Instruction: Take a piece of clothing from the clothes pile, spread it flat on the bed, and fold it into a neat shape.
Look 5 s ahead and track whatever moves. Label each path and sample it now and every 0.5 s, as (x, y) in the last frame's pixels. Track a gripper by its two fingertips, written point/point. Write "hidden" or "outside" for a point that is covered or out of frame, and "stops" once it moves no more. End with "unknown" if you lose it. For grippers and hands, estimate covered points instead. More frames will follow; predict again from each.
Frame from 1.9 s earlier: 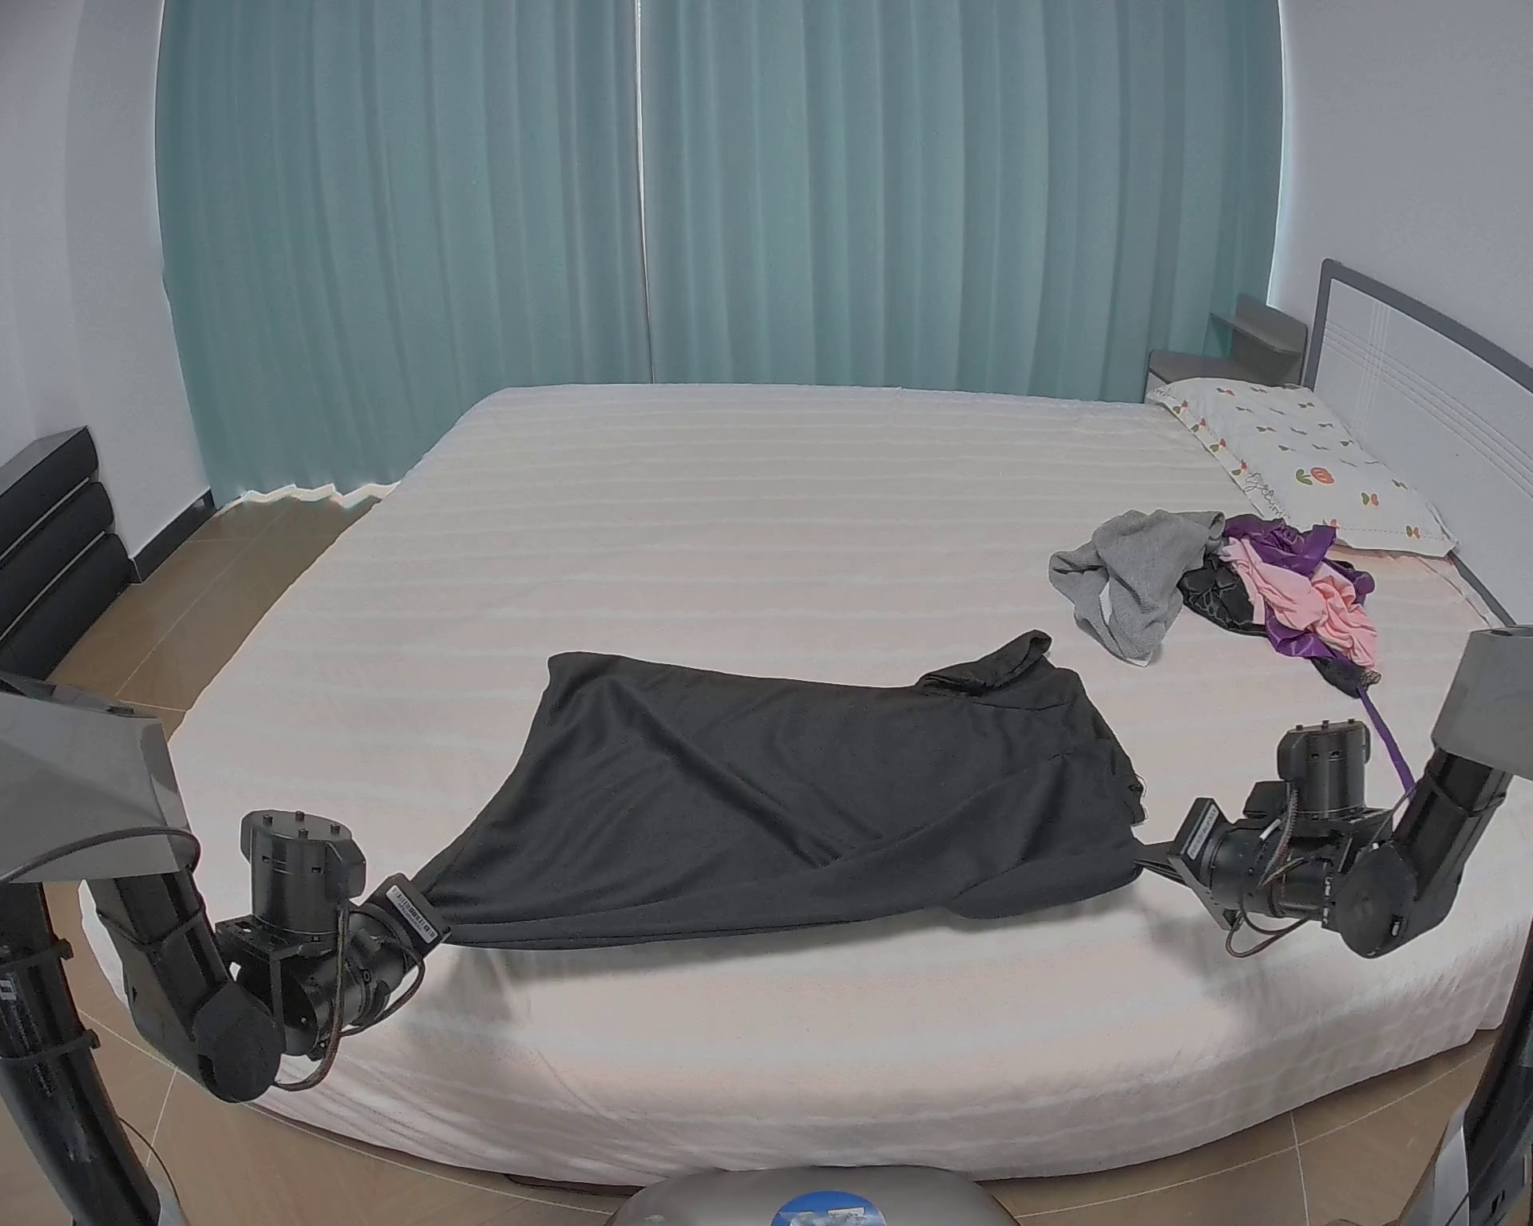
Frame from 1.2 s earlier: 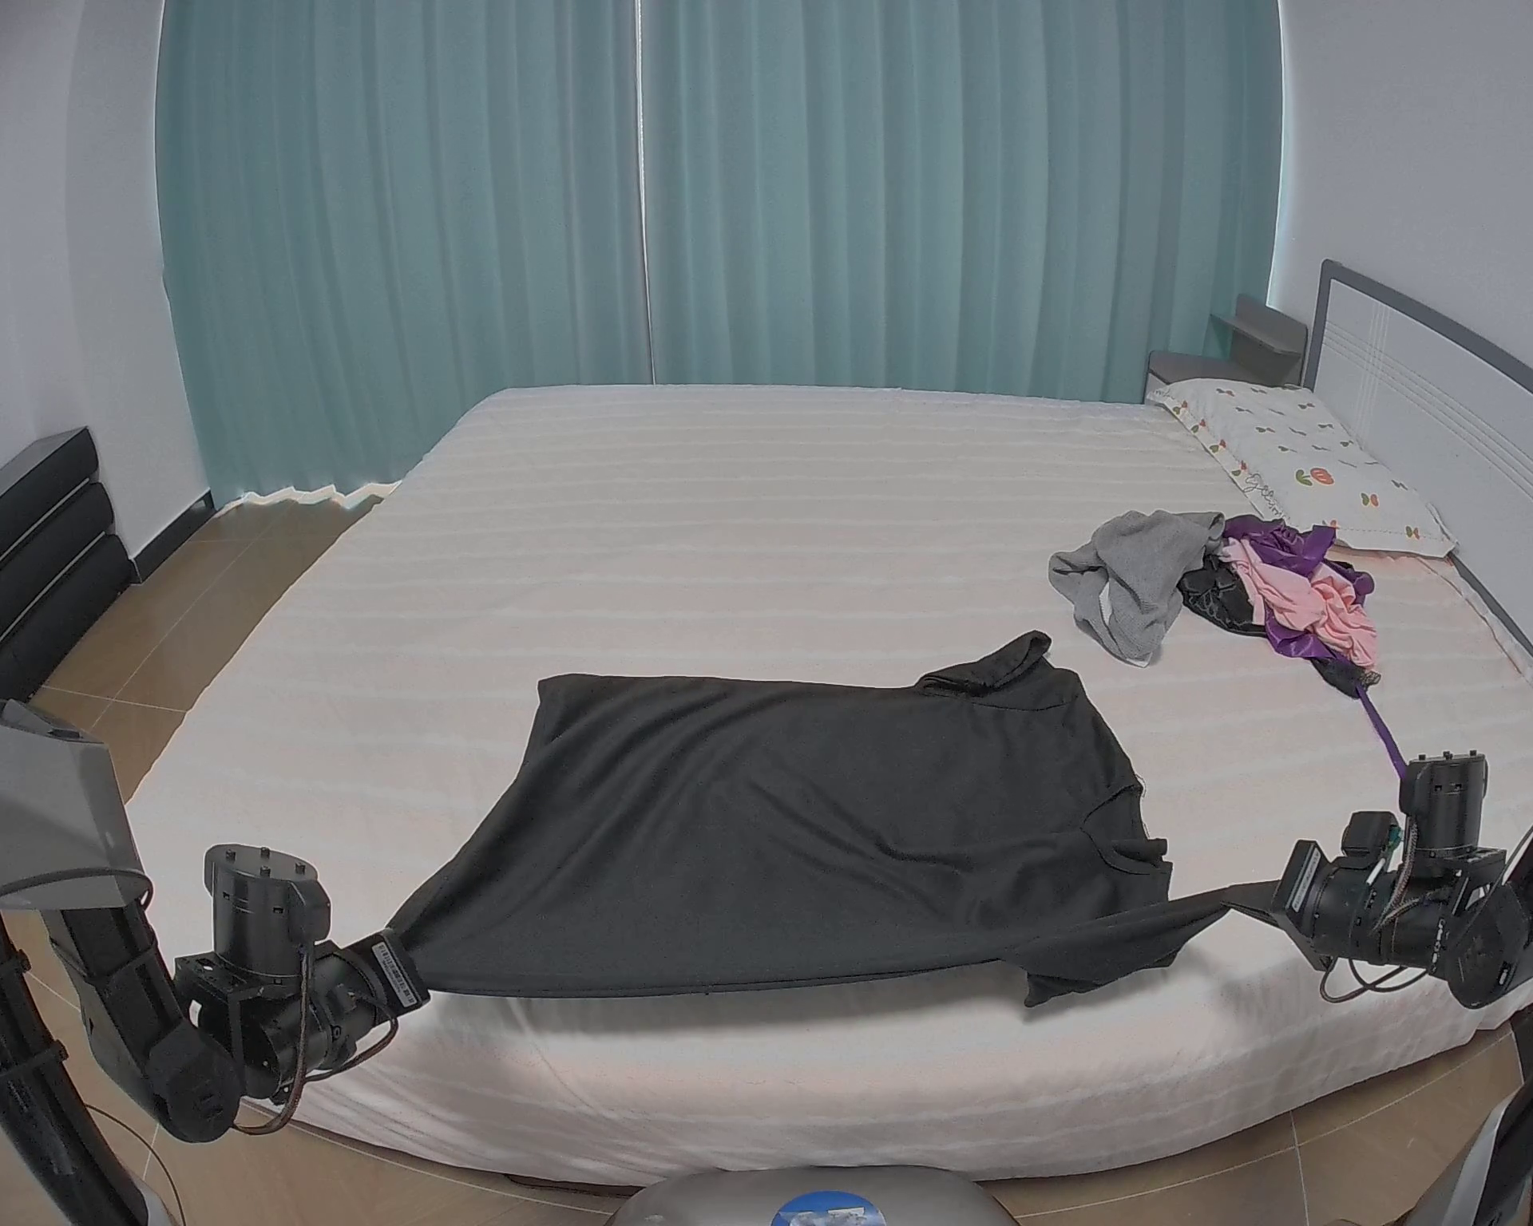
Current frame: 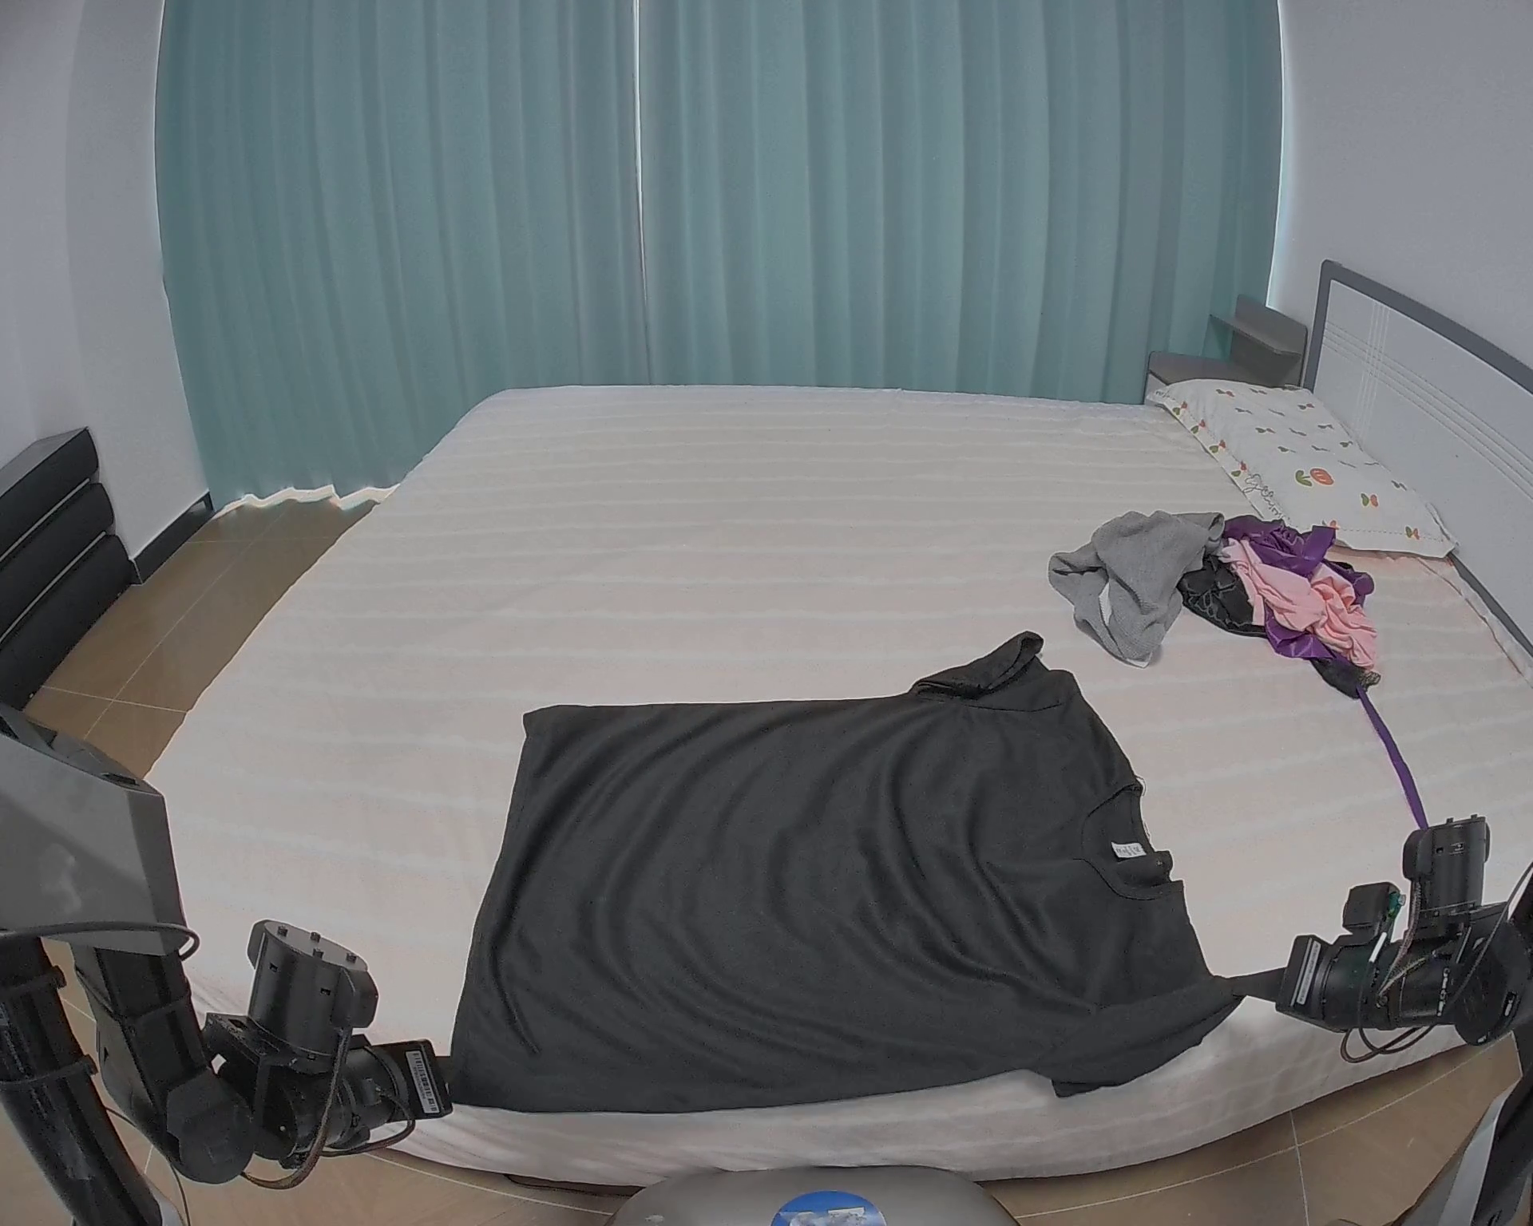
black T-shirt: (831, 893) (833, 900) (818, 909) (803, 917) (790, 927) (788, 939) (785, 951) stops
robot's left gripper: (399, 1070)/(443, 1066) (385, 1058)/(491, 1040) (394, 1035)/(496, 1008) (396, 1028)/(497, 996) (404, 1002)/(500, 958) (407, 996)/(502, 950) (408, 888)/(486, 823) (432, 746)/(502, 686) (448, 790)/(512, 736) (472, 753)/(476, 749) (451, 708)/(455, 705)
robot's right gripper: (1239, 988)/(1243, 989) (1194, 928)/(1255, 959) (1183, 916)/(1242, 954) (1180, 922)/(1240, 960) (1176, 933)/(1237, 970) (1174, 938)/(1235, 974) (1168, 928)/(1229, 964) (1158, 930)/(1214, 971) (1148, 902)/(1192, 953) (1140, 918)/(1185, 968) (1126, 861)/(1177, 910)

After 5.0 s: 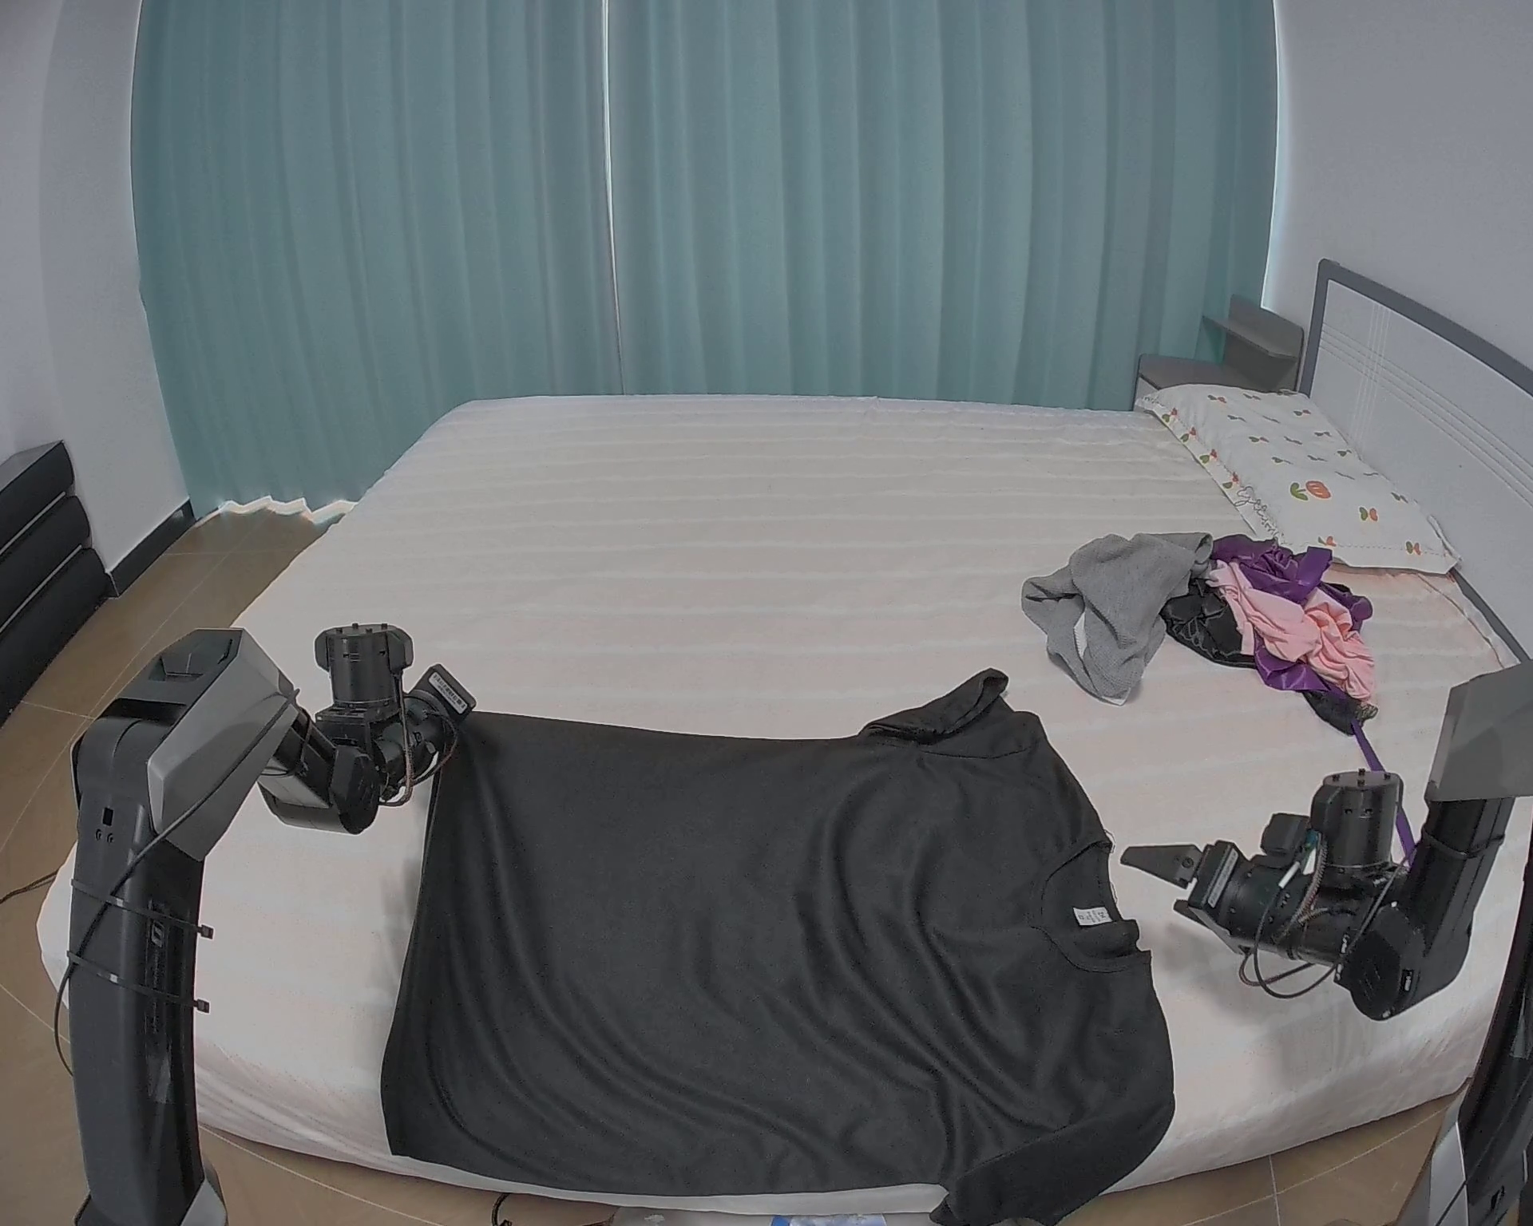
black T-shirt: (778, 951) (778, 955) (778, 957) (779, 954) (783, 934) (786, 926) (786, 937) (786, 941) (786, 941) (787, 926) (788, 891)
robot's left gripper: (451, 708)/(455, 705) (453, 720)/(456, 716) (454, 733)/(457, 729) (454, 733)/(457, 729) (453, 704)/(456, 700) (458, 694)/(460, 690) (466, 710)/(470, 707) (441, 745)/(492, 682) (411, 748)/(456, 672) (389, 879)/(438, 797) (387, 944)/(440, 864)
robot's right gripper: (1126, 861)/(1177, 910) (1052, 753)/(1112, 801) (1013, 712)/(1075, 756) (1036, 738)/(1043, 743) (1070, 668)/(1074, 670) (1073, 656)/(1076, 658) (1056, 687)/(1070, 697) (1042, 687)/(1102, 730) (1078, 739)/(1136, 788) (1133, 813)/(1185, 867) (1144, 873)/(1194, 927)

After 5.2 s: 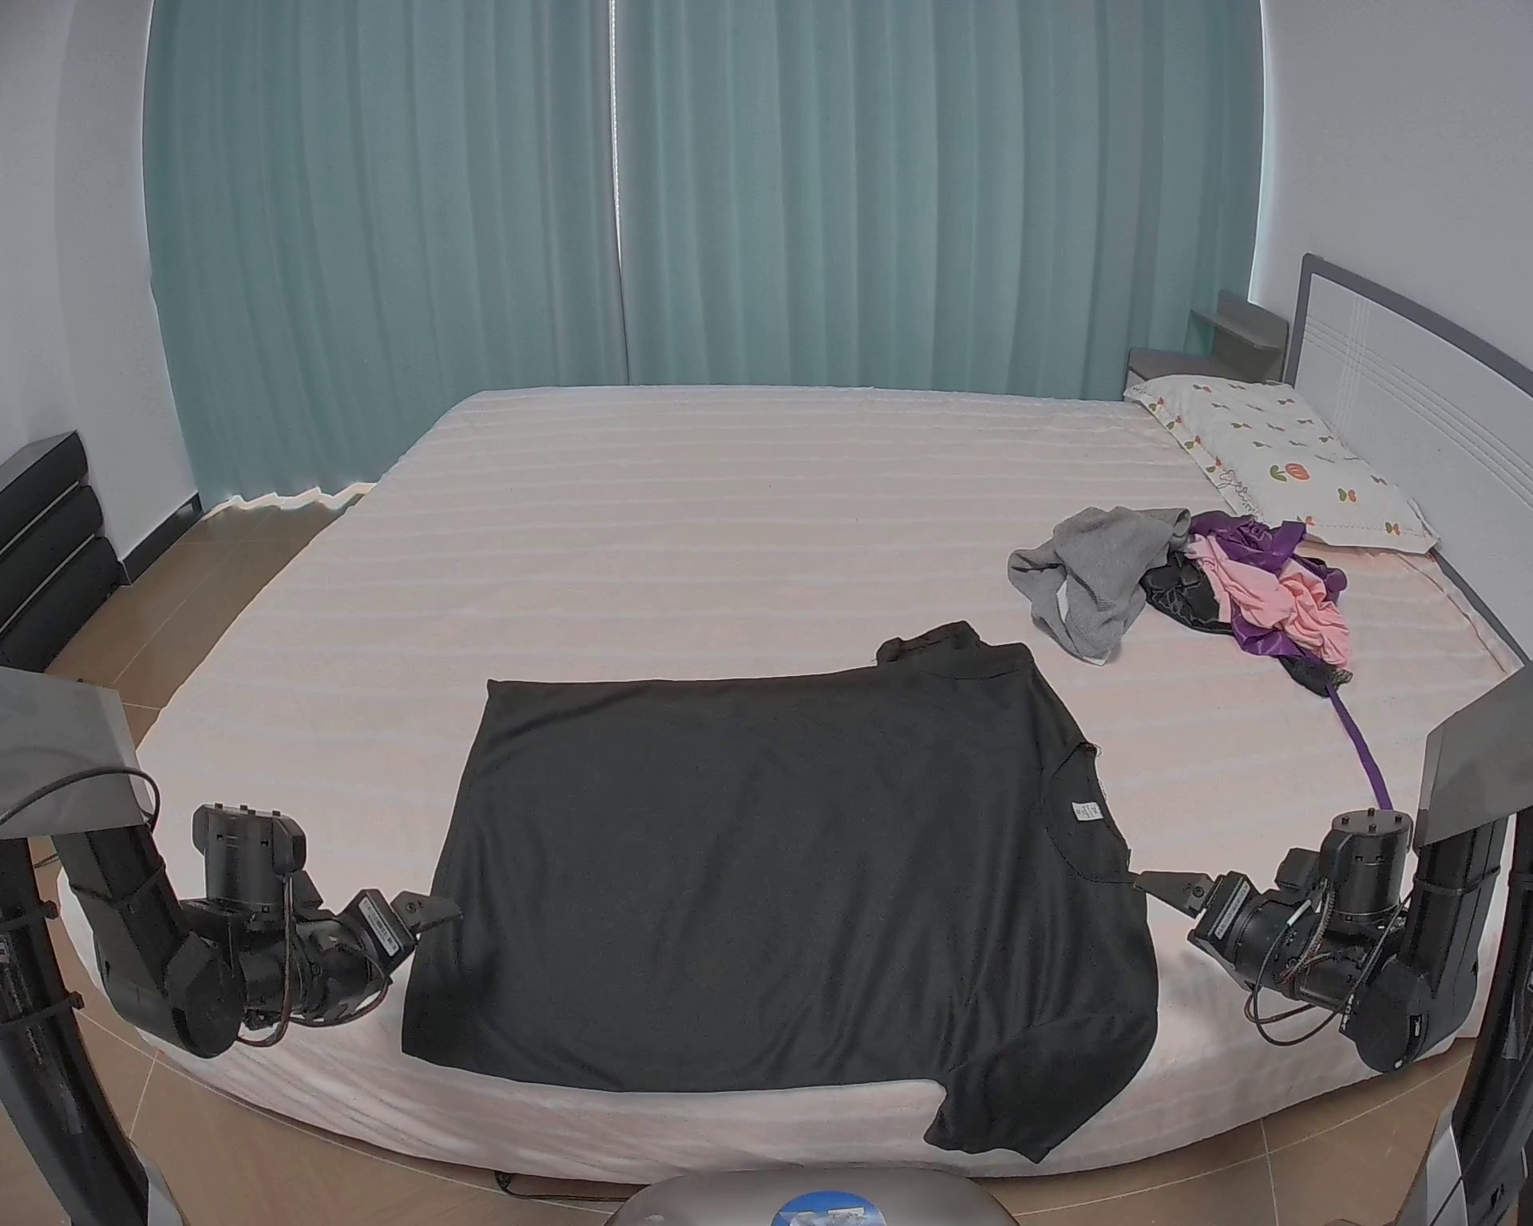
robot's left gripper: (388, 974)/(453, 910) (390, 1026)/(470, 988) (400, 1031)/(486, 1014) (405, 1034)/(489, 1018) (428, 1046)/(435, 1044) (415, 1051)/(422, 1050) stops
robot's right gripper: (1142, 883)/(1193, 937) (1129, 904)/(1182, 956) (1128, 905)/(1180, 957) (1127, 903)/(1179, 955) (1127, 903)/(1179, 955) (1099, 932)/(1156, 978) (1104, 933)/(1162, 977) (1135, 937)/(1138, 939) (1146, 871)/(1149, 873) (1118, 844)/(1165, 887) (1096, 966)/(1152, 995)

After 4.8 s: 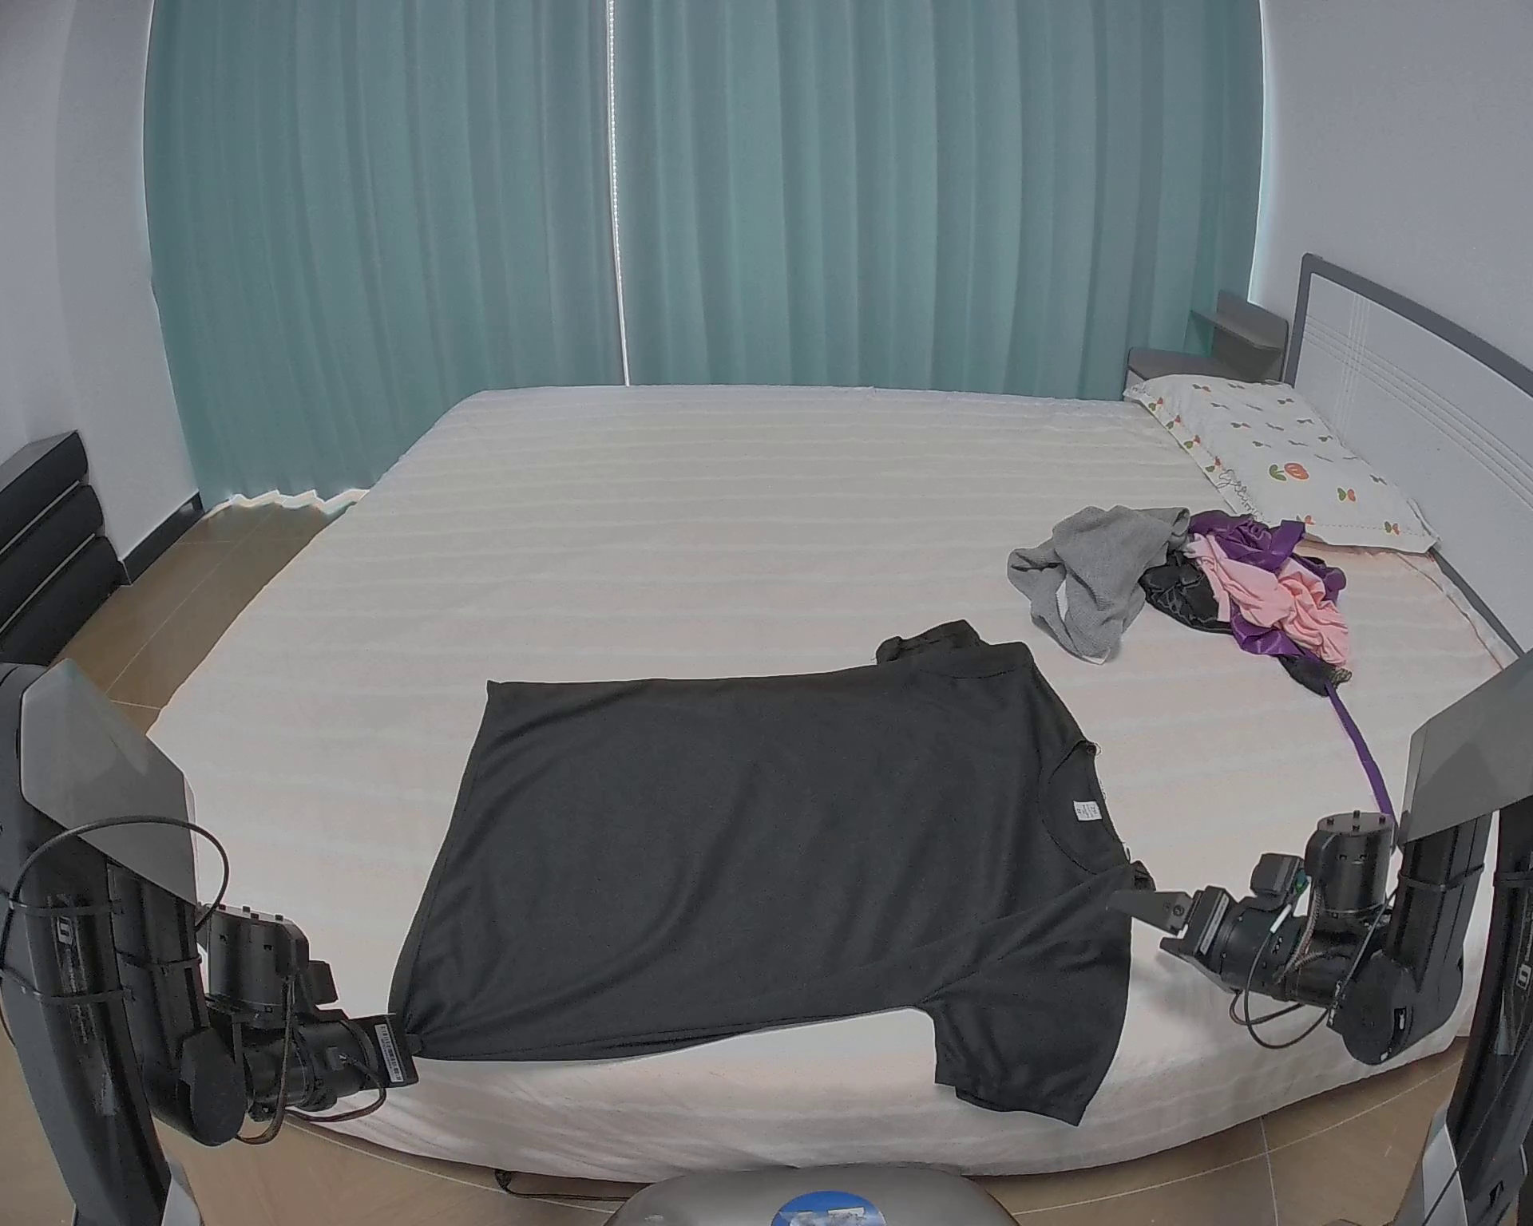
black T-shirt: (781, 860) (781, 860) (781, 860) (781, 860) (788, 867) (795, 874) (799, 889) (801, 915) (804, 937) (805, 953) (811, 932)
robot's left gripper: (407, 1046)/(414, 1045) (407, 1046)/(414, 1045) (407, 1047)/(414, 1046) (407, 1047)/(414, 1046) (405, 1047)/(412, 1046) (404, 1048)/(411, 1047) (402, 1081)/(410, 1081) (390, 1103)/(397, 1104) (381, 1123)/(389, 1125) (372, 1139)/(380, 1141) (367, 1079)/(375, 1080)
robot's right gripper: (1114, 903)/(1165, 945) (1072, 997)/(1132, 1022) (1058, 990)/(1118, 1014) (1112, 1006)/(1115, 1007) (1152, 1010)/(1156, 1012) (1177, 1052)/(1181, 1053) (1202, 1072)/(1206, 1072) (1216, 1105)/(1220, 1104) (1228, 1118)/(1233, 1117) (1243, 1126)/(1247, 1124) (1250, 1086)/(1254, 1085)

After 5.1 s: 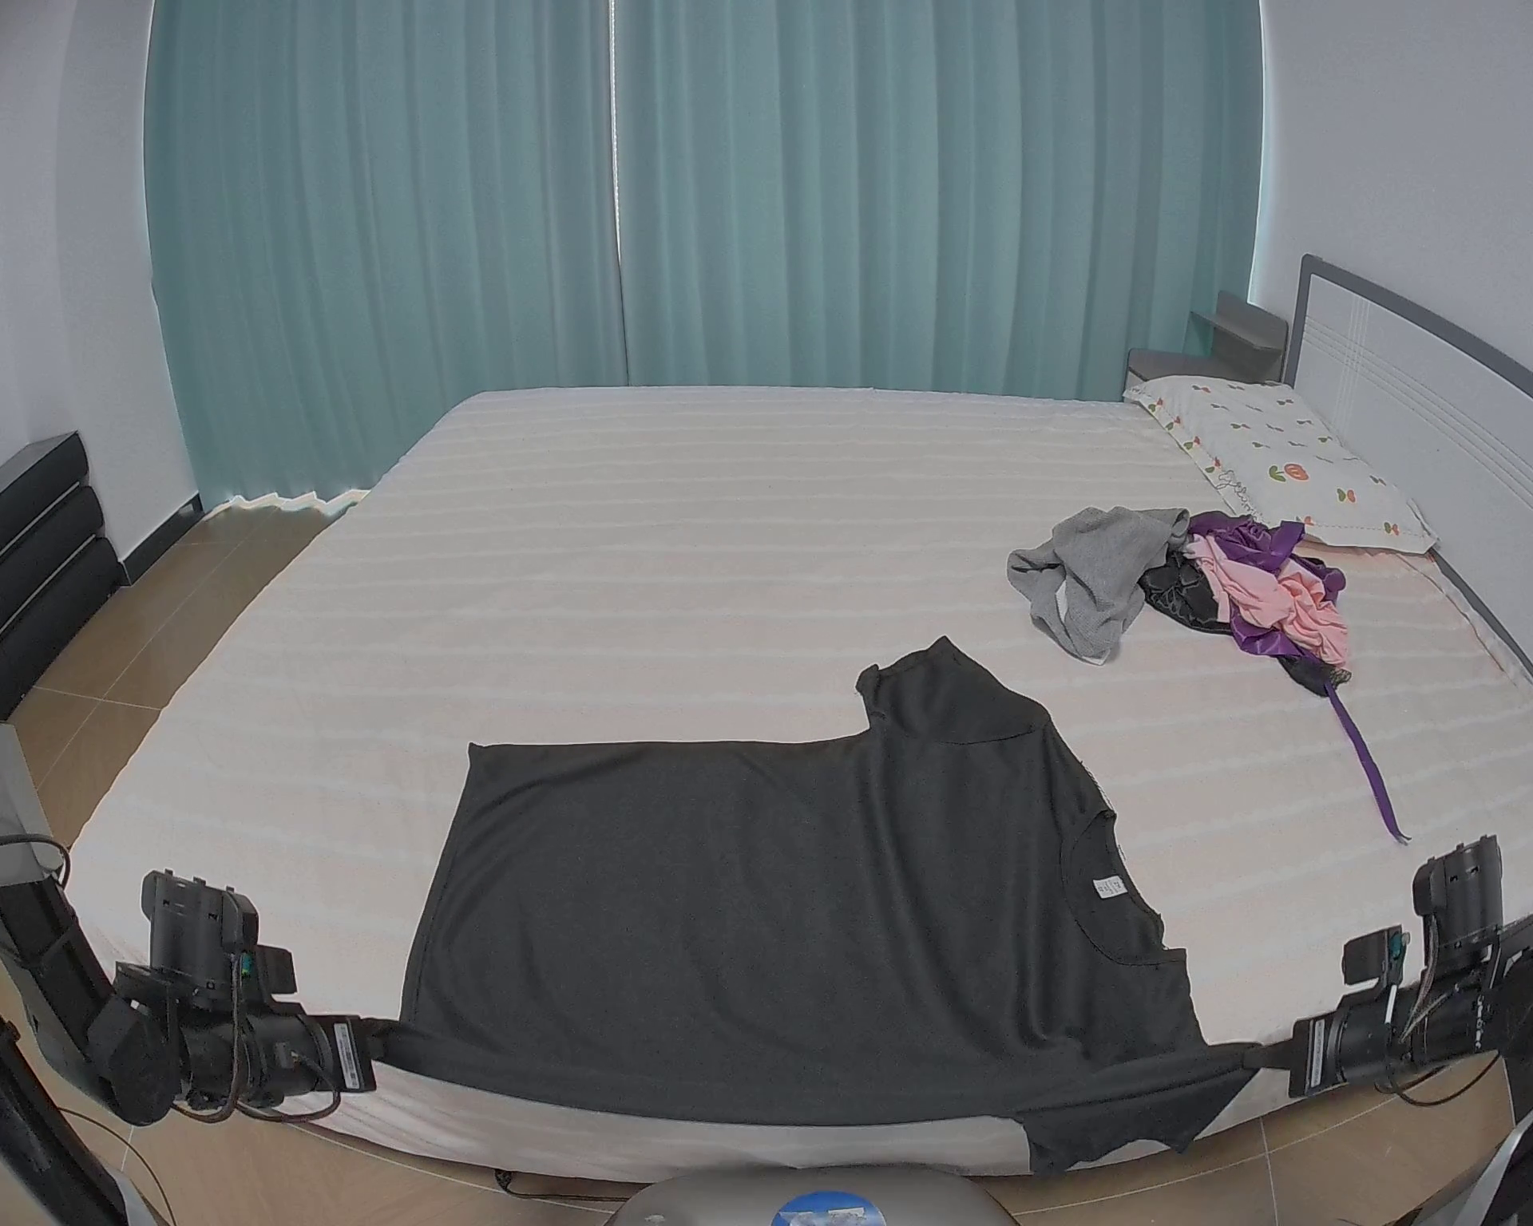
black T-shirt: (812, 927) (812, 888) stops
robot's left gripper: (367, 1051)/(375, 1051) (380, 942)/(387, 940) (402, 931)/(409, 929) (421, 927)/(428, 925) (418, 926)/(425, 922) (388, 965)/(395, 963) (385, 970)/(392, 968) (408, 925)/(415, 922) (435, 907)/(442, 904) (412, 916)/(493, 872) (396, 902)/(464, 836)
robot's right gripper: (1250, 1062)/(1254, 1061) (1234, 951)/(1238, 951) (1207, 920)/(1211, 920) (1168, 891)/(1172, 891) (1187, 886)/(1192, 887) (1231, 935)/(1235, 936) (1242, 952)/(1247, 952) (1203, 903)/(1207, 903) (1158, 891)/(1163, 892) (1108, 889)/(1185, 908) (1129, 897)/(1195, 925)

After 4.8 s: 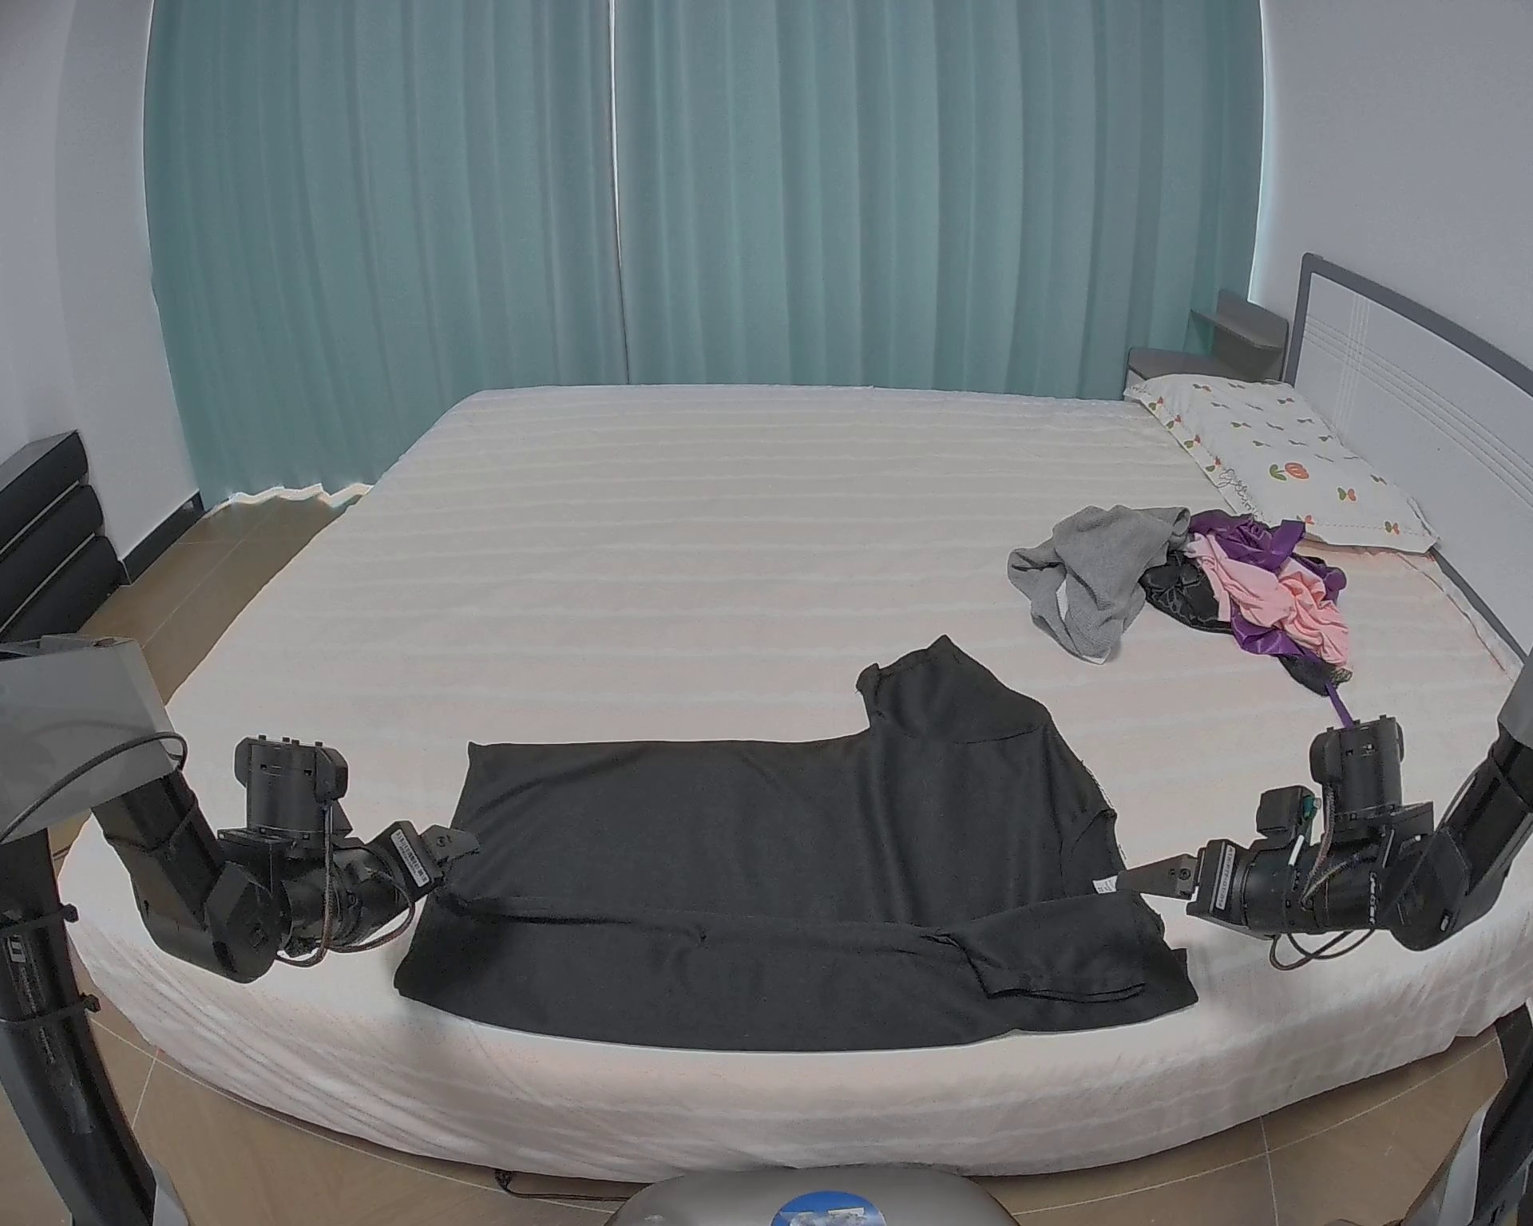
black T-shirt: (802, 884) (802, 892) (802, 901) (802, 908) stops
robot's left gripper: (398, 903)/(474, 848) (394, 905)/(458, 834) (400, 905)/(465, 834) (410, 879)/(469, 799) (494, 964)/(572, 894) (483, 945)/(564, 885) (438, 894)/(505, 824) (441, 871)/(504, 808) (455, 888)/(525, 870) stops
robot's right gripper: (1122, 886)/(1191, 912) (1129, 923)/(1194, 950) (1128, 926)/(1193, 953) (1127, 927)/(1193, 954) (1123, 931)/(1190, 957) (1118, 936)/(1185, 961) (1114, 943)/(1182, 967) stops

